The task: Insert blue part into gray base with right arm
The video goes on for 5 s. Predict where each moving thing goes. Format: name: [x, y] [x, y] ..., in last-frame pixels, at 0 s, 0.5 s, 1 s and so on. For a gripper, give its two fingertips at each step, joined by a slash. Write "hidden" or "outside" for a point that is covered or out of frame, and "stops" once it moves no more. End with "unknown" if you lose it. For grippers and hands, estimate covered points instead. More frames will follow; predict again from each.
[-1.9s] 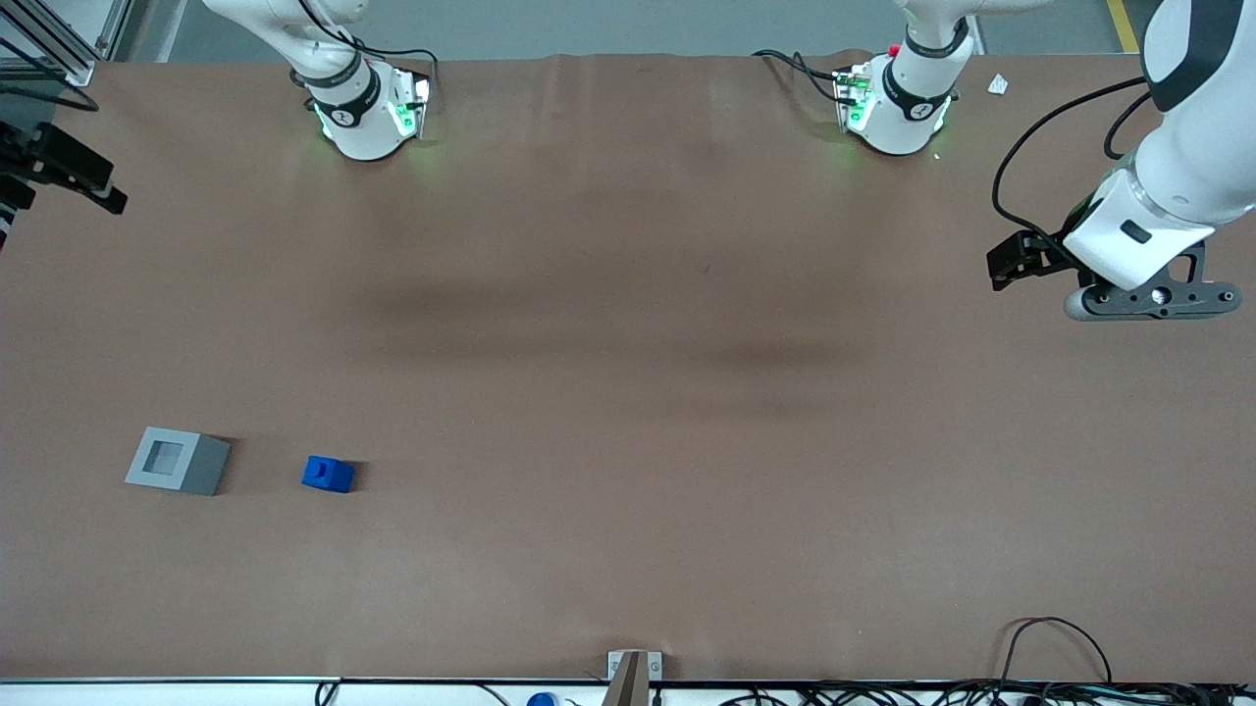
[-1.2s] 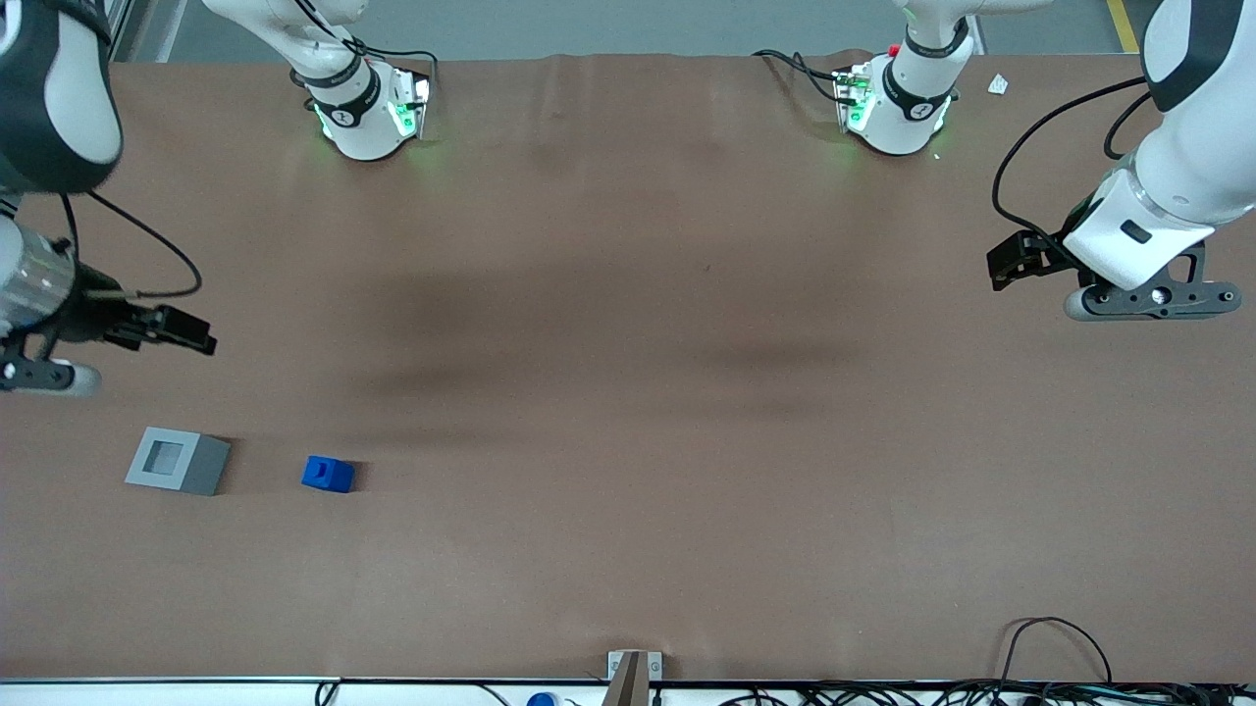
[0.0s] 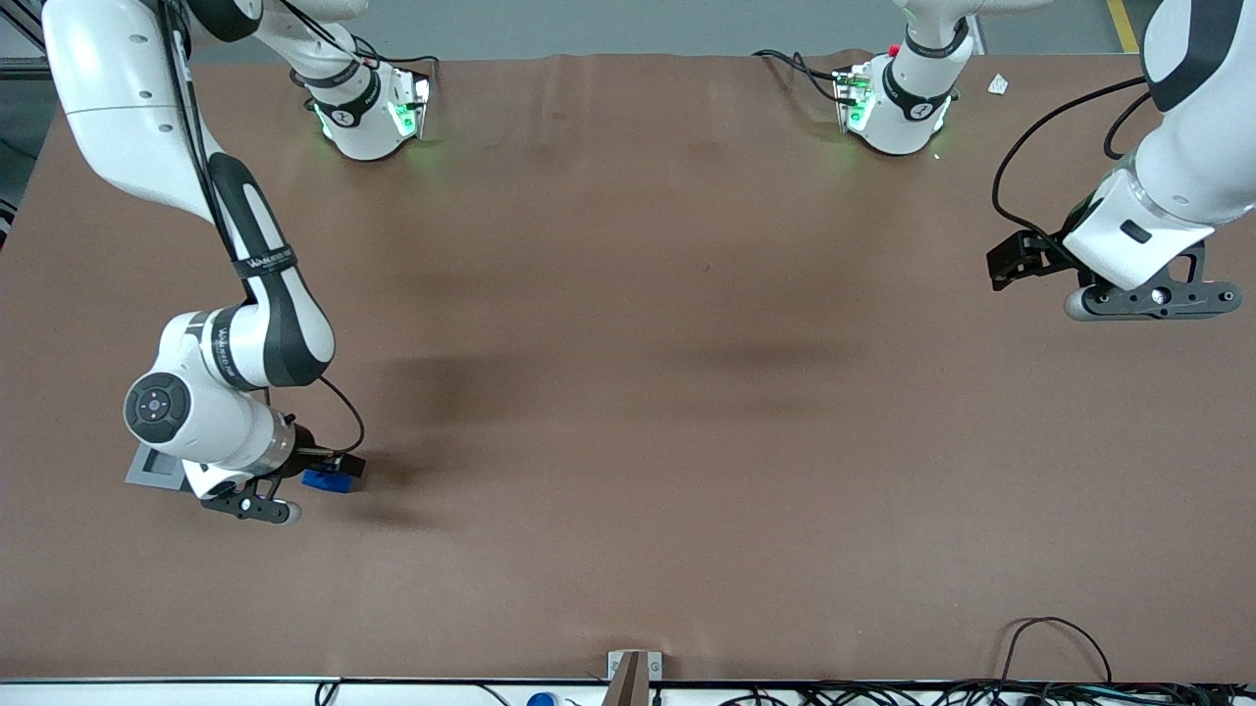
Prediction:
blue block part: [328, 473] [328, 473] [328, 473] [320, 471] [298, 466] [276, 460] [239, 456] [180, 454] [157, 452] stops
gripper: [308, 461]/[359, 471] [285, 469]/[335, 480] [298, 470]/[347, 480] [295, 474]/[345, 479] [305, 476]/[339, 479] [301, 470]/[329, 473] [214, 458]/[243, 464] [150, 457]/[180, 460] [115, 450]/[145, 452] [117, 458]/[147, 460] [128, 456]/[157, 457]

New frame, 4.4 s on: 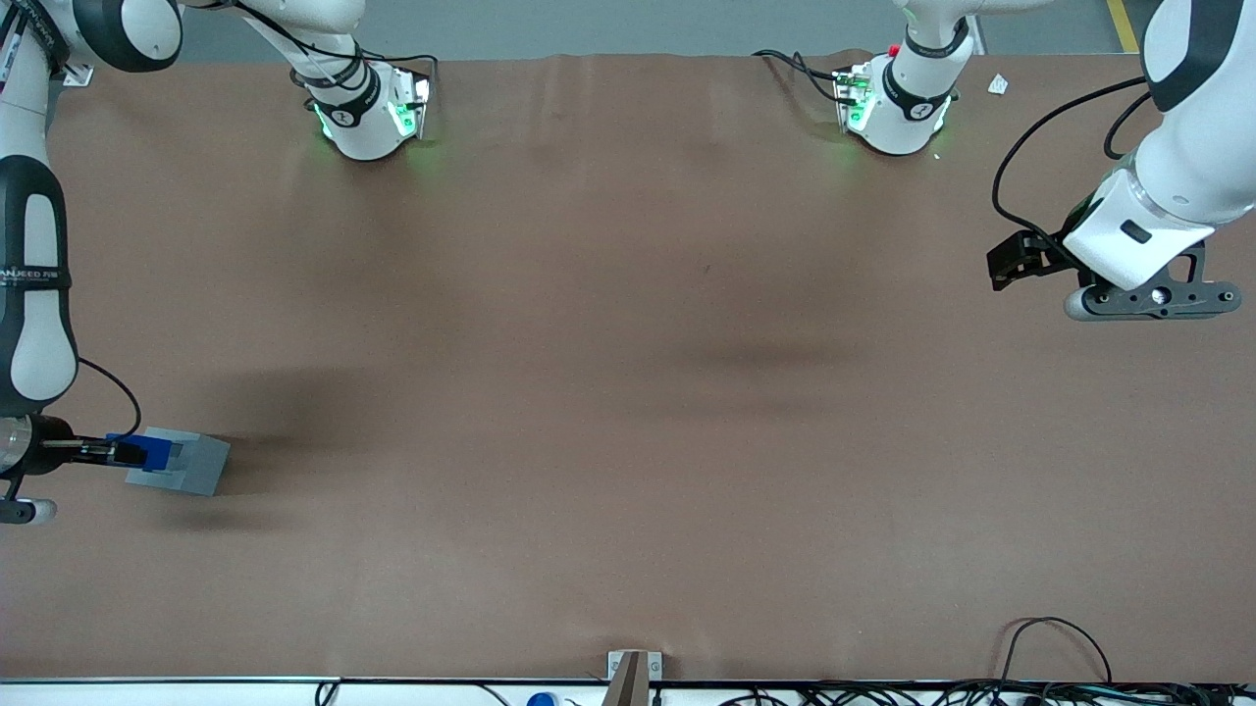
gripper: [116, 456]/[146, 458] [127, 457]/[157, 458] [123, 453]/[152, 456] [124, 454]/[152, 457] [125, 456]/[153, 459] [125, 458]/[153, 462] [133, 460]/[161, 464] [133, 461]/[161, 464] [134, 459]/[165, 463] stops

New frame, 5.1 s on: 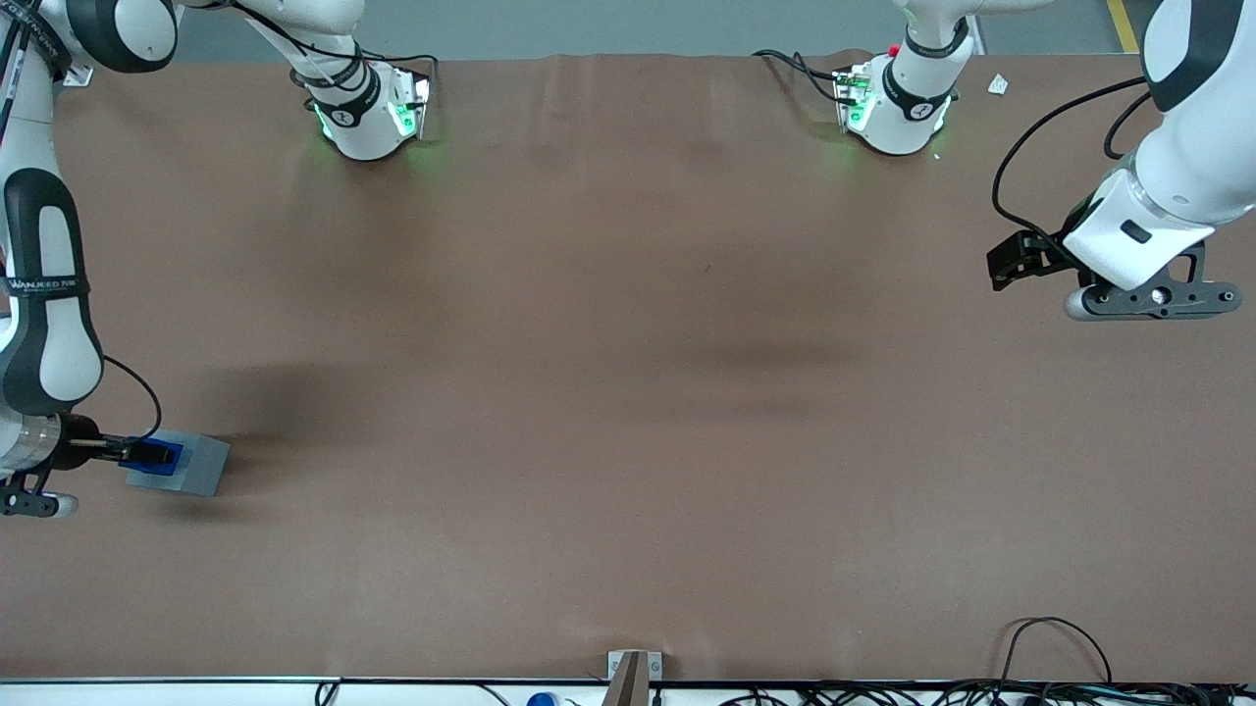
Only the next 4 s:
gripper: [123, 451]/[173, 458] [97, 432]/[149, 439] [50, 393]/[107, 400] [12, 309]/[83, 311] outside/[83, 251] [13, 212]/[101, 203] outside/[89, 227] [4, 261]/[103, 249] [0, 260]/[100, 248]

